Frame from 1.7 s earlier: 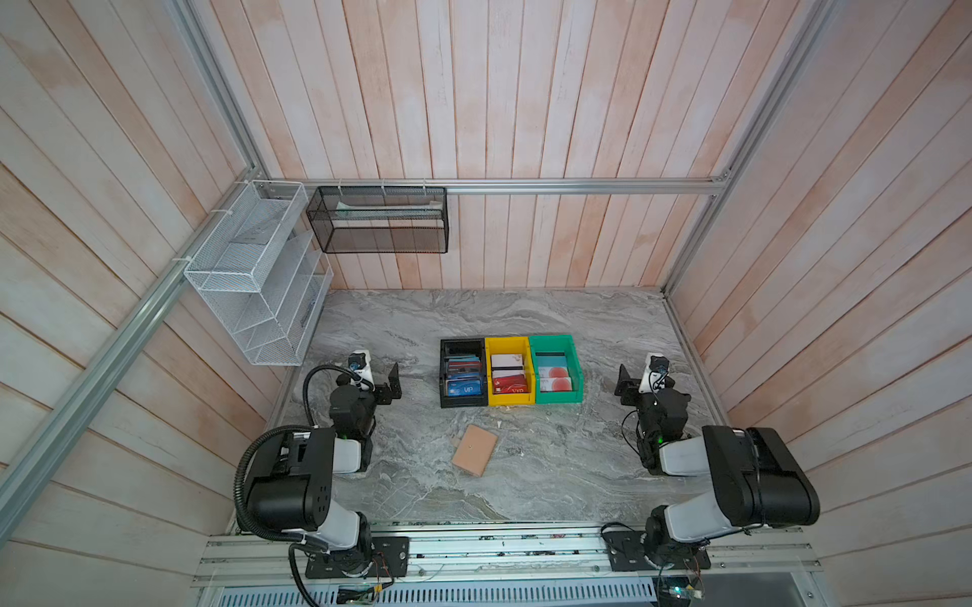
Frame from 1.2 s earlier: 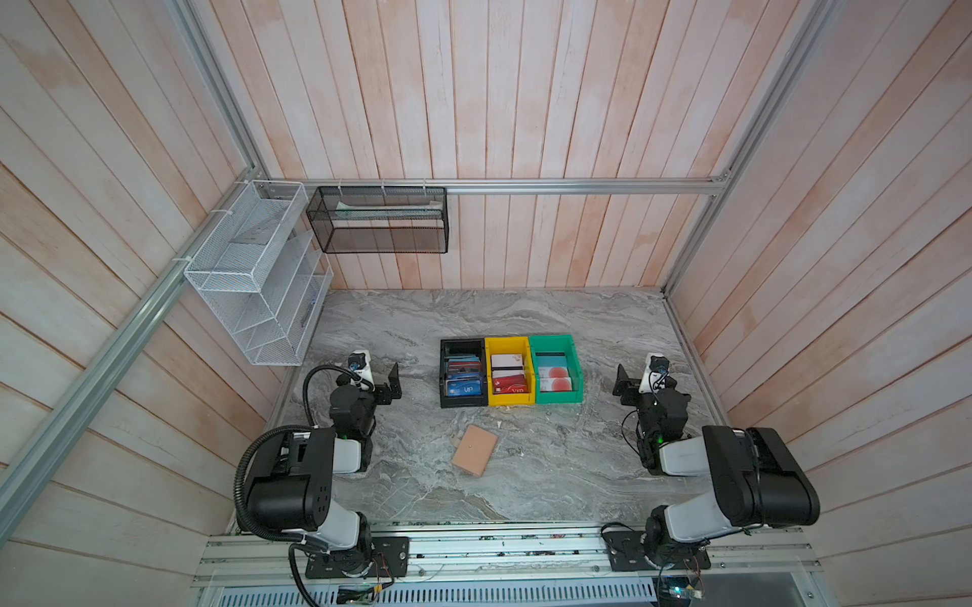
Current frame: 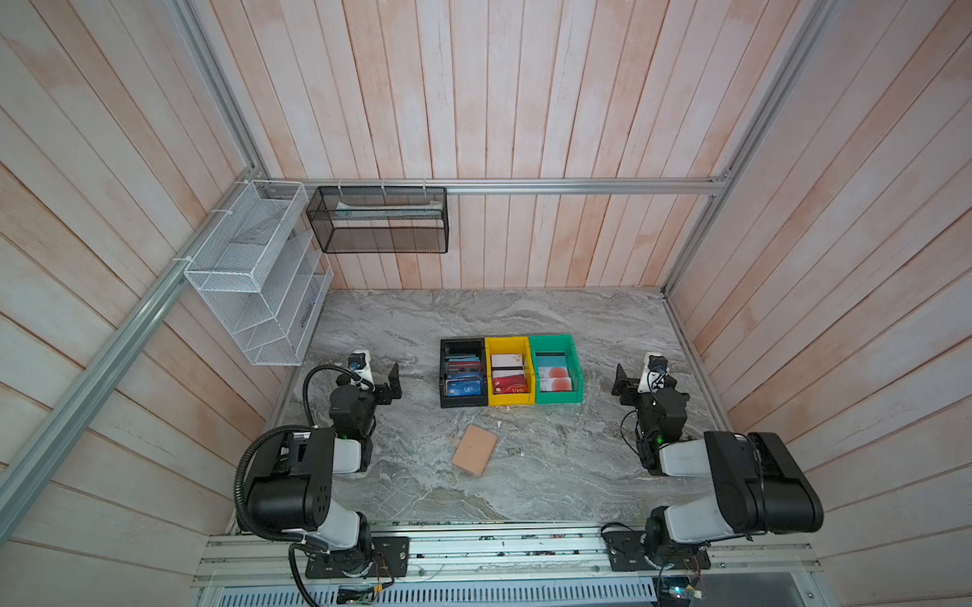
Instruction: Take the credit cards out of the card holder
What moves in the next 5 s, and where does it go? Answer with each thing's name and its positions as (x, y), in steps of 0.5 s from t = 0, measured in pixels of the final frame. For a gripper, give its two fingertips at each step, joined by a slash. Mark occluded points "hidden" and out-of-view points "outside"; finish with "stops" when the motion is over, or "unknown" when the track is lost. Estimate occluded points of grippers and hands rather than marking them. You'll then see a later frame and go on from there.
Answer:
robot's left gripper: (360, 365)/(396, 365) (388, 346)/(422, 352) (430, 410)/(455, 411) (440, 426)/(459, 423) (444, 437)/(457, 434) (443, 442)/(454, 439) (451, 439)/(453, 438) (450, 437)/(451, 437) (445, 430)/(446, 430) (448, 441)/(449, 441) (446, 423)/(450, 422)
robot's right gripper: (619, 366)/(654, 368) (541, 366)/(566, 352) (504, 424)/(521, 409) (494, 430)/(507, 417) (483, 443)/(494, 429) (470, 460)/(479, 444) (461, 466)/(471, 449) (462, 462)/(473, 444) (470, 452)/(482, 435) (500, 424)/(510, 414) (492, 424)/(498, 418)

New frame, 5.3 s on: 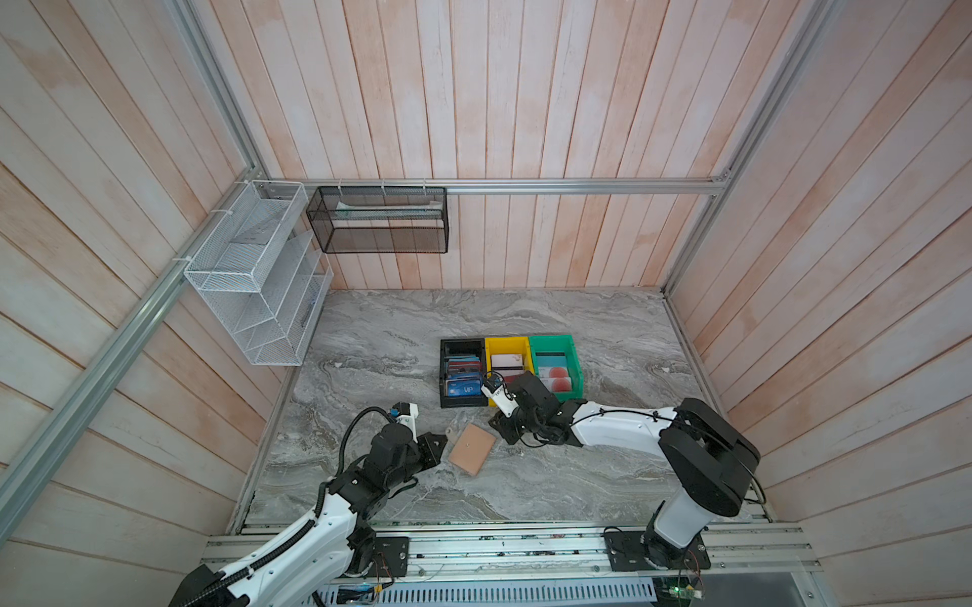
tan card holder: (472, 449) (471, 449) (478, 448) (486, 443) (503, 443) (518, 442) (514, 439) (506, 440) (504, 440) (507, 442) (512, 443)
robot's left gripper: (443, 440)/(446, 439) (446, 449)/(448, 448) (460, 449)/(462, 449) (472, 442)/(474, 441) (502, 439)/(504, 438) (520, 438)/(521, 438) (516, 434)/(517, 434) (512, 435)/(513, 435) (509, 439)/(521, 437) (523, 434)/(535, 432) (527, 443)/(537, 442)
robot's right gripper: (490, 423)/(496, 417) (487, 437)/(493, 430) (492, 451)/(498, 444) (501, 446)/(508, 438) (514, 435)/(522, 428) (525, 436)/(539, 428) (536, 441)/(547, 437) (518, 444)/(527, 439) (526, 428)/(536, 424) (537, 428)/(547, 424) (546, 423)/(557, 419)

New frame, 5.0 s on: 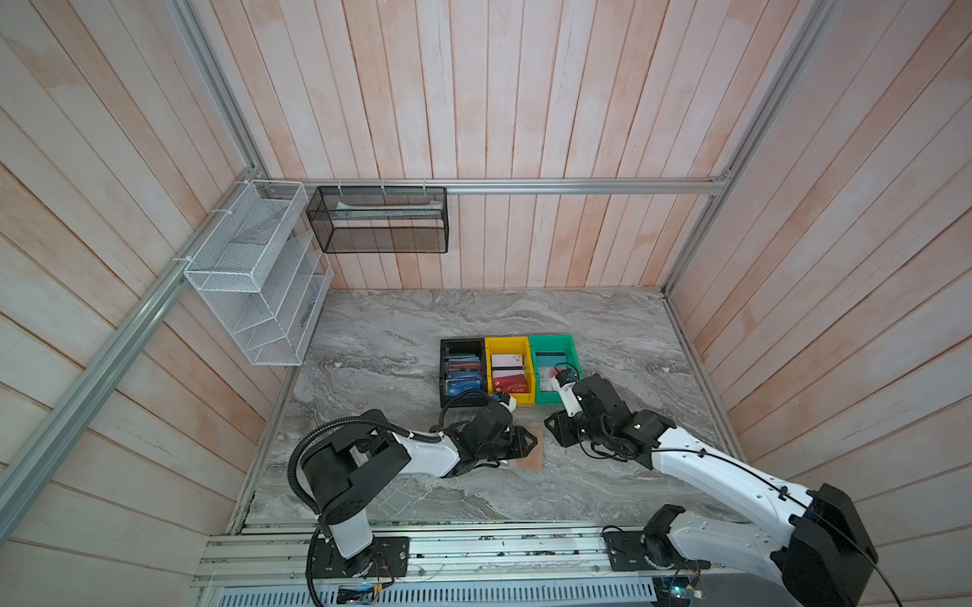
robot's left gripper: (527, 443)/(537, 442) (530, 436)/(538, 435) (530, 439)/(535, 439) (528, 440)/(530, 439) (495, 438)/(498, 438) (475, 439)/(481, 437) (472, 442)/(480, 440) (477, 438)/(484, 436) (478, 436)/(487, 433) (473, 437)/(484, 433) (472, 440)/(482, 437)
robot's right gripper: (546, 423)/(557, 419) (536, 431)/(545, 427) (536, 438)/(540, 437) (536, 448)/(538, 447) stops

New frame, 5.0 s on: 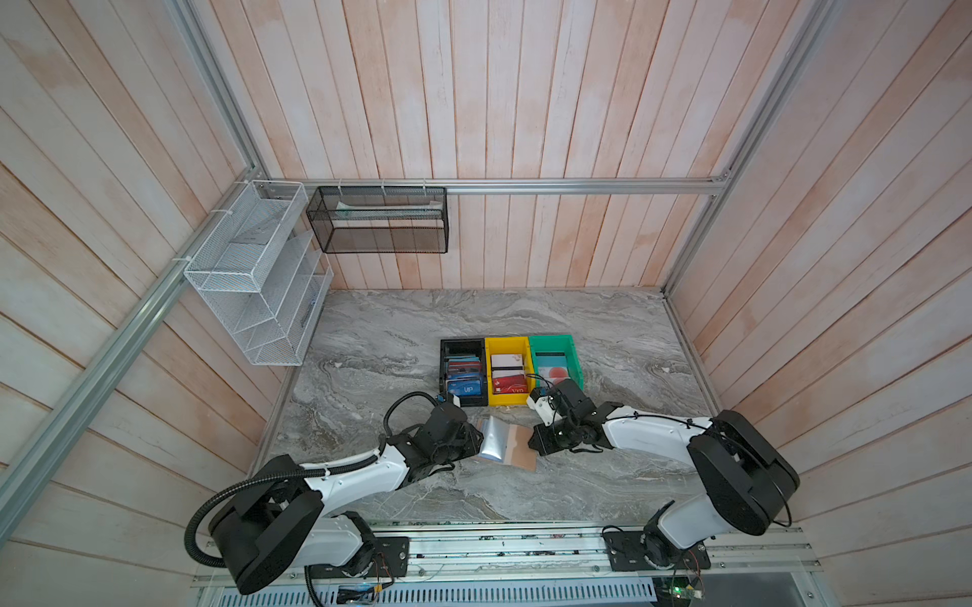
robot's left gripper: (472, 440)/(482, 437) (476, 443)/(487, 440) (476, 444)/(486, 441) (484, 443)/(495, 440) (497, 438)/(508, 436) (518, 434)/(528, 433) (515, 441)/(525, 439) (507, 430)/(518, 428) (496, 438)/(507, 436) (491, 438)/(502, 436) (501, 434)/(512, 432)

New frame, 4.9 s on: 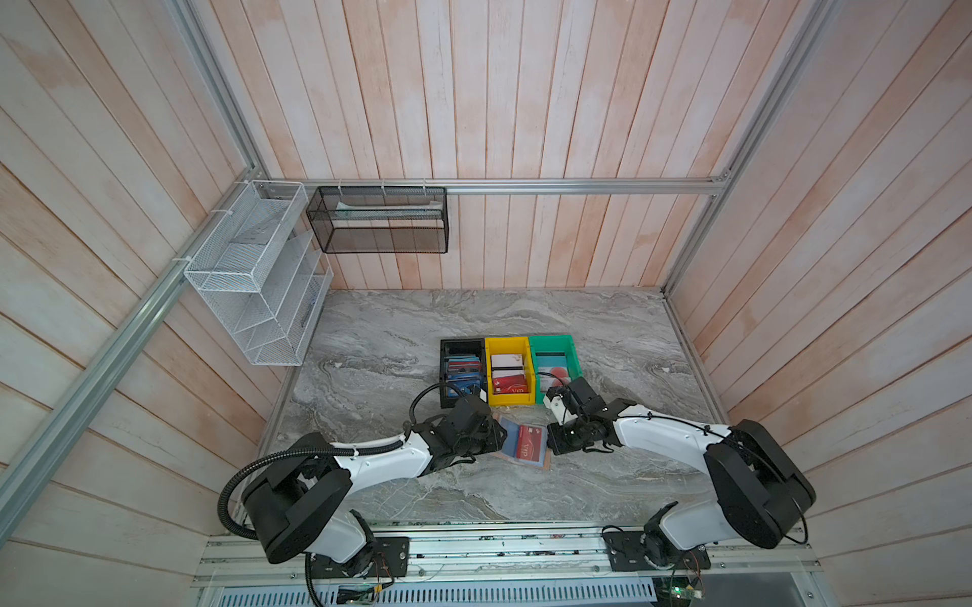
blue credit card: (509, 440) (523, 443) stops
robot's left gripper: (496, 436)/(507, 434) (512, 438)/(523, 436) (523, 437)/(533, 435) (500, 429)/(511, 427) (533, 434)/(535, 434) (548, 427)/(550, 427) (529, 441)/(531, 440) (508, 440)/(511, 439) stops

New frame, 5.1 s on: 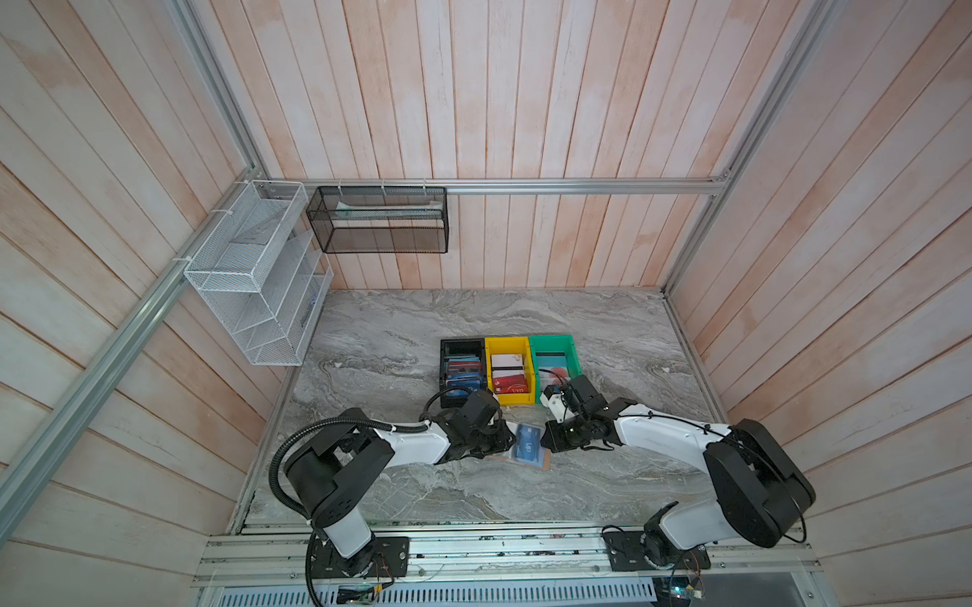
blue credit card: (527, 443) (527, 443) (527, 443) (527, 443) (525, 443) (514, 441) (503, 437) (507, 430) (513, 427) stops
robot's left gripper: (508, 442)/(516, 440) (512, 440)/(520, 438) (514, 441)/(519, 440) (516, 441)/(518, 441) (516, 440)/(516, 439) (506, 438)/(506, 438) (492, 433)/(493, 433) (498, 427)/(498, 427) (504, 425)/(504, 425) stops
robot's right gripper: (542, 443)/(545, 443) (541, 443)/(544, 443) (541, 443)/(544, 443) (541, 443)/(544, 443) (542, 443)/(545, 442) (542, 443)/(544, 442) (543, 443)/(547, 443) (531, 432)/(538, 431) (526, 433)/(533, 432) (520, 429)/(525, 428) (523, 427)/(524, 427)

